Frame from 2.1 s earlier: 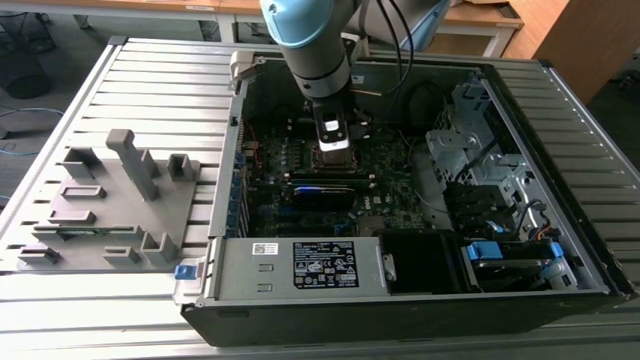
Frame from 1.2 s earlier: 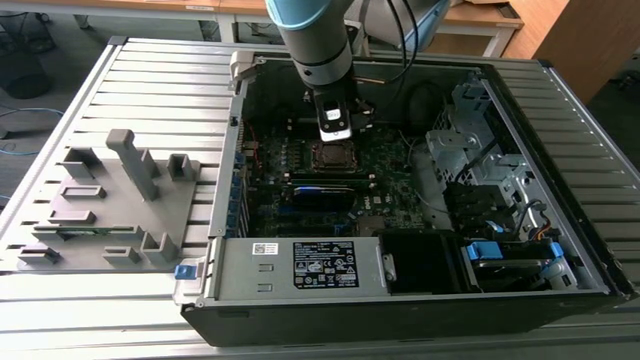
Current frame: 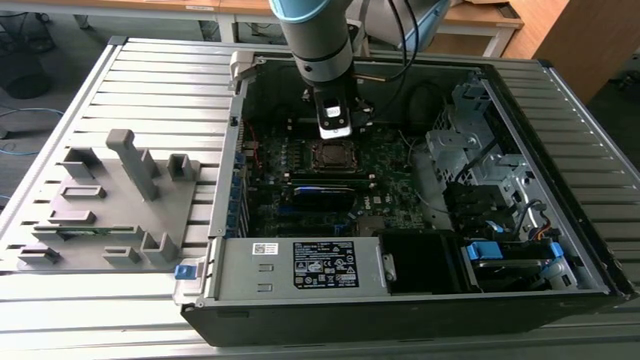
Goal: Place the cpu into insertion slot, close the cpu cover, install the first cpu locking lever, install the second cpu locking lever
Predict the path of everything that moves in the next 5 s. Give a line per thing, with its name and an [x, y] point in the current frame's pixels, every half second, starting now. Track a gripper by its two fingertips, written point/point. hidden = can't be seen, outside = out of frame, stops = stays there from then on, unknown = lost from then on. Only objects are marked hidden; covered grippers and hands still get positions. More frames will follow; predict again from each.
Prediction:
gripper: [347, 130]/[346, 130] [344, 135]/[344, 135] [342, 140]/[341, 140] [339, 144]/[339, 144] stops

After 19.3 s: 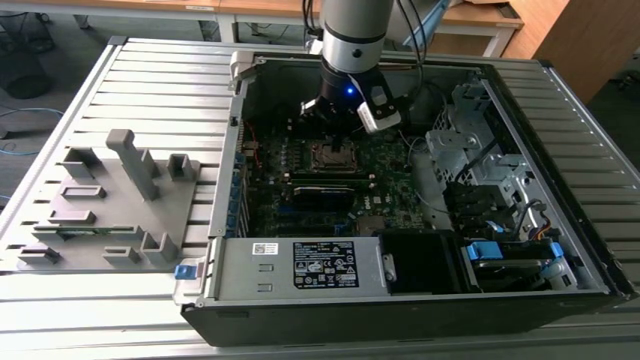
gripper: [339, 149]/[338, 149] [340, 153]/[339, 153] [341, 157]/[340, 157] [342, 160]/[341, 160] [342, 160]/[341, 160] [342, 160]/[341, 160] [341, 160]/[340, 160] [337, 161]/[337, 161] stops

